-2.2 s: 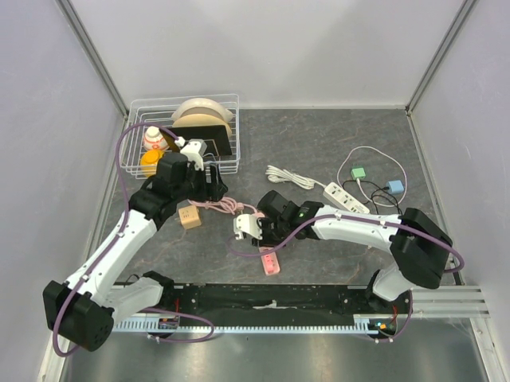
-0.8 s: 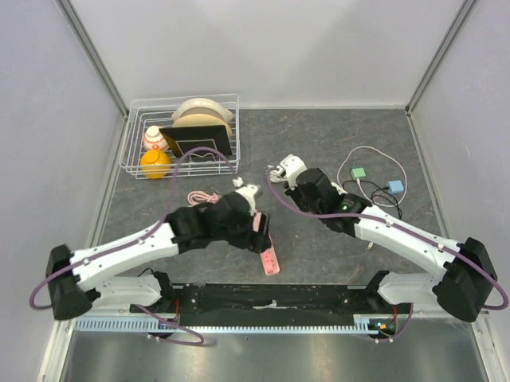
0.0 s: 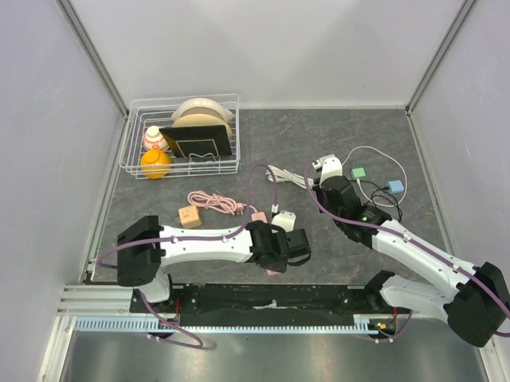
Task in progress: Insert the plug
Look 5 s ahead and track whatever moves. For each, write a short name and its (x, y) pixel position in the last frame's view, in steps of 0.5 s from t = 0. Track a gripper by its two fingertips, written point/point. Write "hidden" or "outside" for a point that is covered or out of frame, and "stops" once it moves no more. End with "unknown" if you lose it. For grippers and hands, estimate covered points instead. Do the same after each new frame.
pink power strip: (265, 244) (260, 235) (248, 229) stops
robot's left gripper: (269, 262)/(278, 265) (237, 246)/(242, 248) (229, 241)/(238, 245) (218, 238)/(236, 241) (216, 244)/(234, 245) (214, 247)/(231, 247) (210, 244)/(226, 242) (208, 243)/(224, 240) stops
robot's right gripper: (319, 193)/(324, 192) (305, 201)/(309, 199) (268, 205)/(272, 202) (252, 222)/(255, 219) (249, 223)/(252, 219) (249, 226)/(251, 222) stops

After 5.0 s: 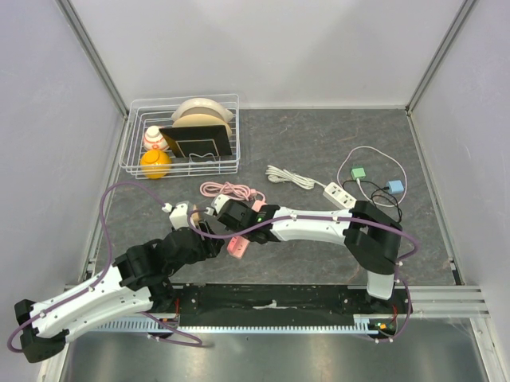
robot's left gripper: (207, 243)/(222, 240) (213, 240)/(228, 238) (230, 205)/(243, 206) (251, 194)/(262, 196) (251, 187)/(259, 188) (247, 187)/(252, 187) (236, 187)/(246, 188) (249, 187)/(255, 190) (256, 190)/(257, 194) stops
robot's right gripper: (249, 227)/(252, 223) (248, 220)/(251, 216) (265, 194)/(268, 192) (262, 190)/(265, 189) (261, 192)/(263, 190) (260, 191)/(262, 189) (261, 192)/(264, 190) (257, 191)/(259, 189) stops

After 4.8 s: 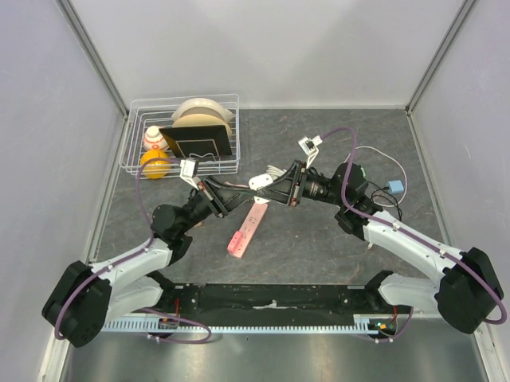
white adapter plug: (261, 188) (264, 185) (254, 196) hidden hidden hidden hidden hidden hidden hidden hidden
robot's left gripper: (255, 190)/(255, 191) (244, 192)/(247, 198) (199, 203)/(218, 201) (175, 207)/(196, 205) (161, 209)/(182, 204) (157, 211)/(179, 206) (157, 211)/(179, 206) stops
robot's right gripper: (257, 192)/(258, 191) (261, 189)/(263, 187) (254, 204)/(257, 200) (251, 228)/(253, 223) (246, 227)/(248, 223) (248, 228)/(250, 223) (247, 226)/(249, 221) (248, 227)/(250, 223) (248, 228)/(250, 224) (247, 230)/(249, 226) (251, 225)/(253, 221)

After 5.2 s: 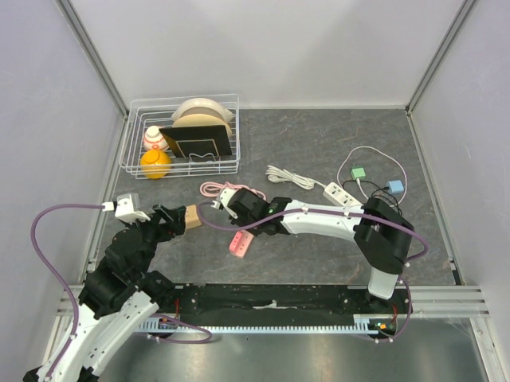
white power strip: (346, 202) (346, 202) (346, 202) (346, 202) (346, 202) (346, 202) (346, 202) hidden (346, 202) (331, 210) (313, 219)
robot's left gripper: (162, 211)/(183, 206) (162, 211)/(183, 206) (162, 211)/(184, 206) (163, 211)/(185, 206) (164, 211)/(185, 206) (164, 211)/(185, 206) (164, 210)/(185, 206) (172, 210)/(194, 206) (178, 210)/(200, 208) stops
robot's right gripper: (250, 226)/(253, 222) (249, 227)/(252, 223) (249, 228)/(251, 223) (247, 231)/(249, 226) (248, 230)/(250, 225) (247, 229)/(250, 225) (252, 228)/(260, 215) (273, 190)/(296, 174) (337, 179)/(362, 182) (328, 200)/(351, 206) (300, 203)/(323, 202)

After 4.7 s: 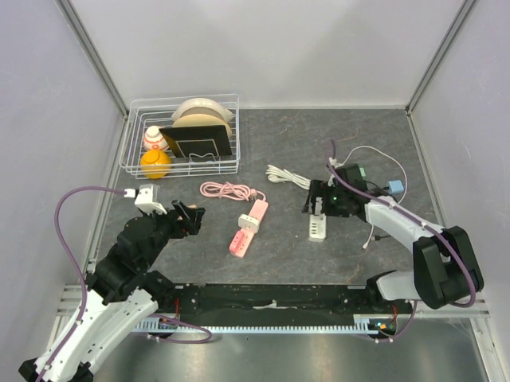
green charger plug: (358, 173) hidden hidden hidden hidden (288, 179) (269, 199) (267, 198) (265, 199) (256, 196) (258, 190)
blue charger plug: (395, 187) hidden (395, 187) (395, 187) hidden (381, 182) (379, 182) (379, 182) (379, 182) (375, 183) (371, 185)
robot's left gripper: (181, 210)/(203, 208) (181, 210)/(203, 208) (183, 210)/(204, 209) (184, 210)/(206, 209) (191, 210)/(212, 211) (229, 203)/(247, 203) (251, 200)/(264, 196) (261, 202)/(266, 200) (261, 203)/(265, 202) (248, 202)/(250, 201) (253, 193)/(253, 192)
robot's right gripper: (303, 211)/(325, 213) (326, 171)/(350, 174) (344, 174)/(367, 176) (345, 175)/(364, 175) (345, 176)/(356, 176) (288, 184)/(298, 177) (266, 206)/(273, 196) (265, 207)/(272, 197) (261, 211)/(272, 196) (267, 192)/(278, 185) (263, 188)/(265, 185)

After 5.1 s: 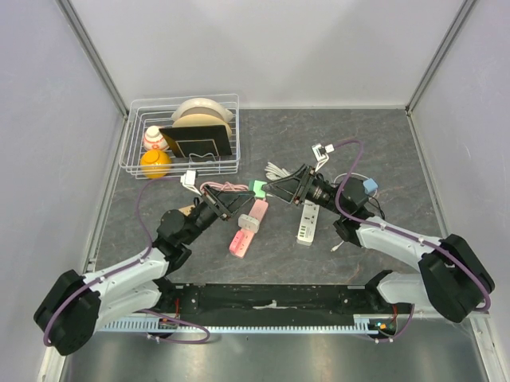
green charger plug: (258, 189) (271, 150) (292, 86) (318, 48) (330, 136) (321, 187) (319, 198) (317, 205) stops
blue charger plug: (370, 185) (365, 186) (356, 188) (353, 187) stops
robot's left gripper: (253, 193)/(253, 192) (256, 192)/(256, 191) (239, 188)/(247, 188) (212, 188)/(232, 191) (199, 188)/(223, 194) (193, 193)/(217, 198) stops
robot's right gripper: (262, 188)/(264, 186) (262, 189)/(262, 188) (272, 129)/(275, 127) (329, 30)/(339, 26) (330, 152)/(337, 148) (318, 187)/(325, 185) (315, 202)/(322, 201) stops

